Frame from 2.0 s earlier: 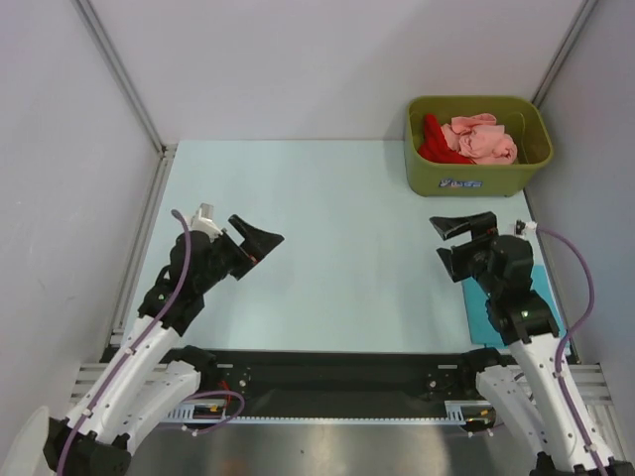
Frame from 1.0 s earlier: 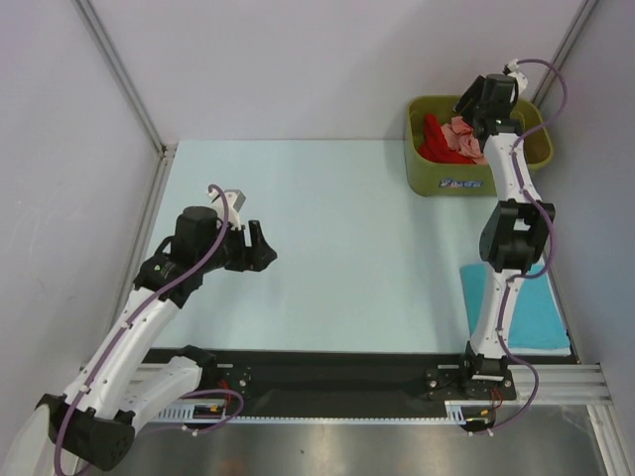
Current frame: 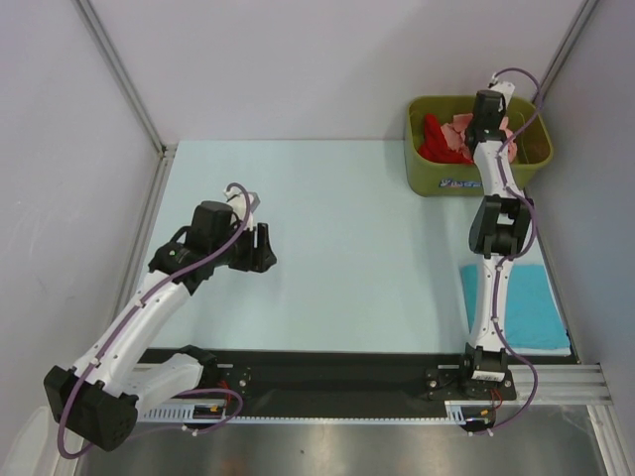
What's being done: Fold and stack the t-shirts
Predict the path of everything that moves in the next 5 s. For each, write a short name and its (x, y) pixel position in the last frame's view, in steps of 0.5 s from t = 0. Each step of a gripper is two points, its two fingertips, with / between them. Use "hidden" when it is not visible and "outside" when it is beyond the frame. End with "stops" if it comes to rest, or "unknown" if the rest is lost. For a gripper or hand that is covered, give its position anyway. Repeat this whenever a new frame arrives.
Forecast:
salmon pink t-shirt: (480, 140) (486, 23) (390, 198) (379, 229) (375, 242) (375, 242) (373, 242) (344, 239) (332, 230) (309, 208) (281, 183)
robot's left gripper: (255, 256)/(275, 259) (253, 241)/(271, 244) (222, 255)/(253, 257) (286, 281)/(311, 283) (346, 272)/(362, 276) (358, 275)/(371, 279) (353, 274)/(353, 274) (272, 228)/(272, 228) (205, 199)/(205, 199) (162, 168)/(162, 168) (126, 106)/(126, 106)
robot's right gripper: (487, 127)/(487, 127) outside (379, 111)/(415, 118) (397, 277)/(418, 282) (411, 280)/(422, 286) (405, 282)/(416, 288) (410, 284)/(410, 284) (413, 245)/(413, 245) (429, 188)/(429, 188) (433, 153)/(433, 153) (401, 89)/(401, 89)

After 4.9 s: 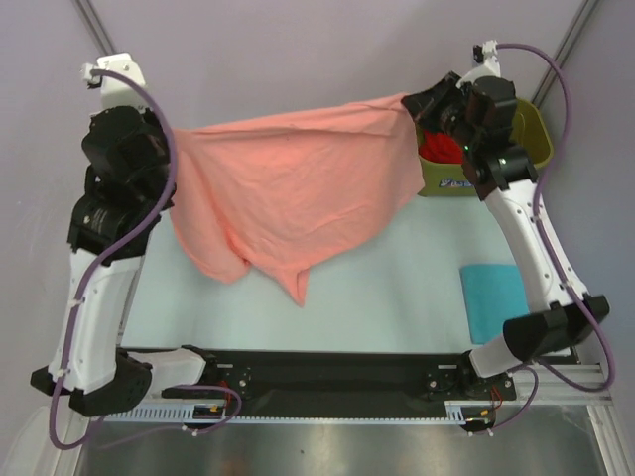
salmon pink t-shirt: (286, 188) (250, 150) (298, 219) (312, 241) (311, 243) (311, 243) (311, 243) (311, 243) (311, 241) (311, 240) (297, 231)
robot's left gripper: (130, 117)/(130, 117) (92, 62)/(92, 62) (271, 282)/(271, 282) (310, 283)/(311, 283) (280, 291)/(289, 292) (278, 331)/(284, 330) (277, 336)/(286, 334) (281, 332)/(281, 332) (267, 315)/(267, 315) (261, 310)/(261, 310) (252, 279)/(252, 279)
robot's right gripper: (407, 99)/(407, 99) (402, 68)/(402, 68) (407, 274)/(407, 274) (418, 260)/(420, 261) (423, 261)/(438, 266) (420, 285)/(432, 289) (419, 284)/(432, 288) (414, 287)/(428, 293) (423, 288)/(432, 293) (421, 285)/(428, 289) (426, 288)/(426, 288)

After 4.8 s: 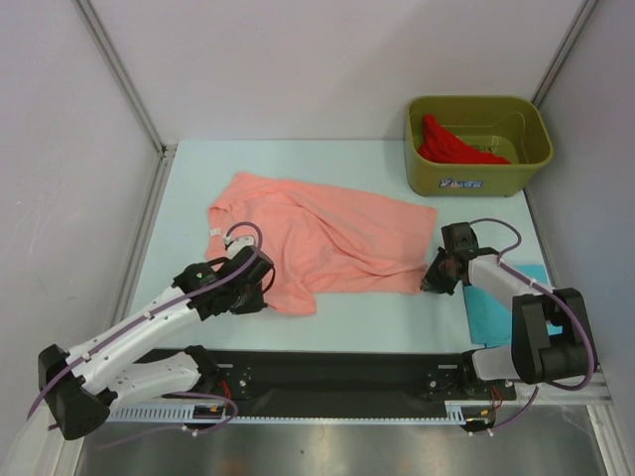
salmon pink t-shirt: (312, 240) (268, 213) (224, 186) (183, 188) (237, 271) (304, 266) (316, 250) (313, 254) (310, 264) stops
robot's left gripper: (258, 303)/(258, 303) (213, 187)/(213, 187) (174, 68)/(174, 68) outside (61, 62)/(61, 62) (271, 144)/(271, 144) (278, 110)/(278, 110) (261, 146)/(261, 146) (224, 181)/(224, 181) (219, 213)/(219, 213) (224, 235)/(224, 235)
robot's right gripper: (423, 288)/(423, 288) (425, 236)/(425, 236) (428, 134)/(428, 134) (434, 155)/(434, 155) (418, 178)/(418, 178) (442, 215)/(442, 215) (450, 199)/(450, 199) (450, 209)/(450, 209) (444, 242)/(444, 242) (443, 250)/(443, 250) (441, 253)/(441, 253)

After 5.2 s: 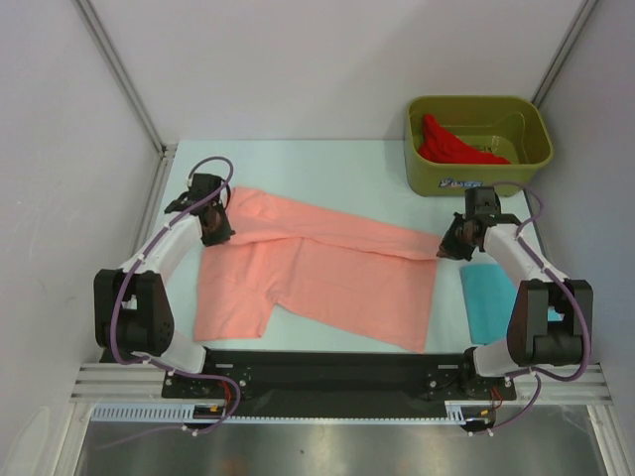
robot's left gripper: (224, 241)/(224, 241) (216, 206)/(233, 201) (230, 179)/(239, 178) (235, 188)/(242, 186) (239, 191)/(240, 191) (234, 189)/(234, 189) (214, 183)/(229, 178) (193, 222)/(215, 213) (218, 244)/(237, 237) (236, 234)/(239, 232) (240, 205)/(244, 202)
robot's right gripper: (439, 254)/(439, 254) (434, 242)/(454, 253) (435, 234)/(445, 240) (439, 233)/(450, 239) (438, 236)/(450, 243) (440, 238)/(440, 239) (439, 232)/(447, 238) (392, 225)/(419, 231) (366, 272)/(393, 275) (348, 267)/(374, 270) (288, 241)/(309, 250)

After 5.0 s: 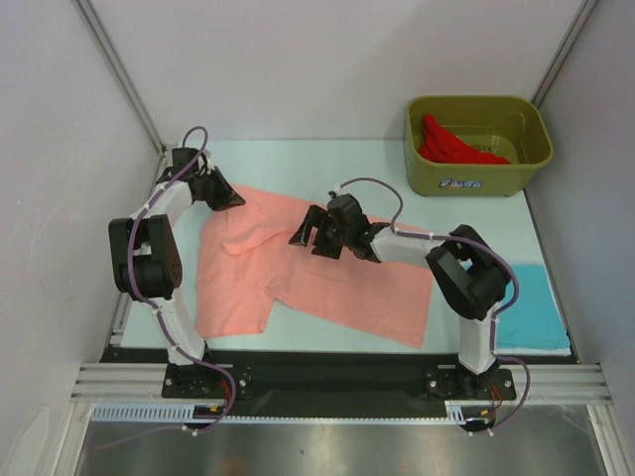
robot's left gripper: (243, 203)/(244, 202) (220, 255)/(232, 247) (221, 251)/(235, 242) (231, 251)/(231, 251) (237, 223)/(237, 223) (241, 204)/(241, 204) (245, 203)/(245, 203) (245, 205)/(245, 205) (244, 204)/(244, 204) (242, 207)/(242, 207) (237, 220)/(237, 220)
robot's right gripper: (290, 242)/(312, 251) (262, 236)/(279, 246) (254, 246)/(264, 253) (255, 249)/(265, 255) (247, 233)/(260, 245) (254, 228)/(264, 239) (262, 235)/(268, 239) (265, 227)/(270, 231) (263, 226)/(268, 232) (269, 231)/(269, 231) (277, 244)/(277, 244)

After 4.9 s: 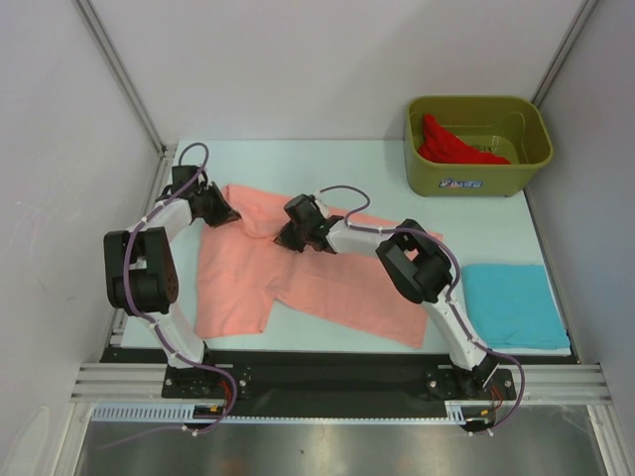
salmon pink t-shirt: (310, 265) (309, 266) (309, 268) (309, 268) (309, 268) (309, 268) (309, 268) (306, 261) (303, 253) stops
robot's left gripper: (239, 217)/(239, 217) (229, 232)/(229, 232) (222, 251)/(222, 251) (200, 225)/(222, 213) (210, 190)/(230, 184) (219, 194)/(237, 190) (226, 193)/(231, 192) (225, 190)/(225, 190) (221, 174)/(222, 174) (187, 198)/(213, 185) (187, 270)/(205, 256)
robot's right gripper: (278, 241)/(278, 241) (278, 258)/(278, 258) (278, 263)/(278, 263) (330, 252)/(348, 258) (418, 234)/(435, 244) (433, 241)/(451, 252) (429, 231)/(445, 241) (434, 231)/(434, 231) (430, 223)/(430, 223) (425, 224)/(449, 234) (399, 283)/(415, 288)

